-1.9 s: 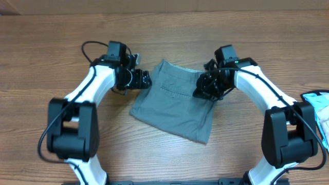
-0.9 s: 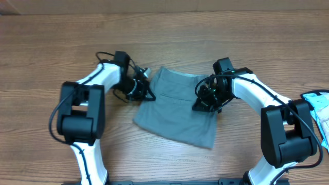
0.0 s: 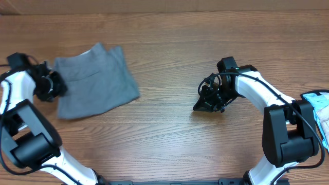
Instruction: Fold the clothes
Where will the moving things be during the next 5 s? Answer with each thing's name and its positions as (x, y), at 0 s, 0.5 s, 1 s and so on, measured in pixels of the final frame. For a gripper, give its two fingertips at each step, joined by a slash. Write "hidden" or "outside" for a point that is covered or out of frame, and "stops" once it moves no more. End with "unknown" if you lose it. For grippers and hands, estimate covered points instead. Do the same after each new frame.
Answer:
folded grey shorts: (94, 82) (85, 85) (77, 88) (76, 89) (76, 89) (76, 89) (75, 88) (63, 80) (61, 79) (61, 78) (58, 77)
robot's left gripper: (66, 88)/(66, 88) (43, 102)/(53, 91) (42, 79)/(43, 79) (86, 101)/(86, 101) (82, 81)/(83, 80) (89, 78)/(90, 77) (106, 104)/(107, 104) (98, 89)/(101, 87) (90, 67)/(95, 65) (105, 96)/(105, 96) (93, 85)/(98, 84)

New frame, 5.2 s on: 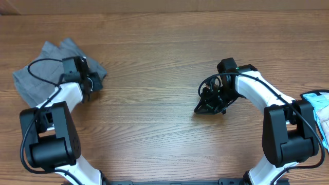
folded grey shorts: (58, 77) (58, 77) (59, 78) (62, 77) (68, 78) (75, 80) (77, 78) (71, 74) (65, 74) (62, 74) (58, 74)
robot's left gripper: (91, 82)/(96, 80) (77, 73)/(84, 70) (64, 108)/(64, 108) (78, 105)/(78, 105) (107, 96)/(107, 95) (88, 82)/(95, 79) (76, 86)/(76, 86) (65, 79)/(65, 79) (66, 81)/(66, 81) (104, 64)/(105, 64) (92, 66)/(92, 66)

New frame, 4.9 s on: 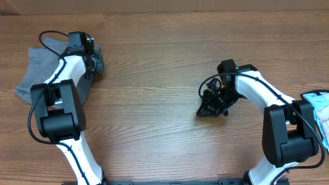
robot's left gripper: (95, 66)/(95, 66) (91, 63)/(93, 63) (86, 52)/(87, 52) (69, 79)/(69, 79) (66, 109)/(67, 109) (70, 109)/(70, 109) (82, 102)/(82, 102) (76, 79)/(90, 73) (53, 84)/(88, 78) (47, 97)/(84, 89) (50, 93)/(86, 86)
robot's right gripper: (197, 115)/(199, 116) (197, 116)/(199, 117) (198, 118)/(200, 119) (198, 117)/(199, 118) (197, 115)/(199, 116) (198, 114)/(200, 115) (199, 115)/(201, 116) (198, 88)/(201, 89) (210, 58)/(235, 56) (215, 66)/(240, 64) (216, 65)/(242, 63)

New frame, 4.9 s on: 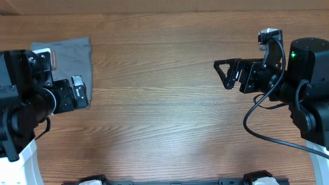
robot's left gripper: (50, 94)/(86, 86) (52, 91)/(87, 83) (53, 90)/(88, 82) (53, 90)/(88, 82) (53, 90)/(88, 82) (53, 90)/(88, 82) (47, 67)/(83, 60) (54, 73)/(92, 72) (73, 106)/(106, 107) (91, 103)/(120, 107) (98, 107)/(124, 111)
robot's right gripper: (215, 66)/(240, 64) (230, 55)/(261, 45) (226, 100)/(253, 93) (232, 106)/(258, 101) (231, 108)/(256, 103) stops

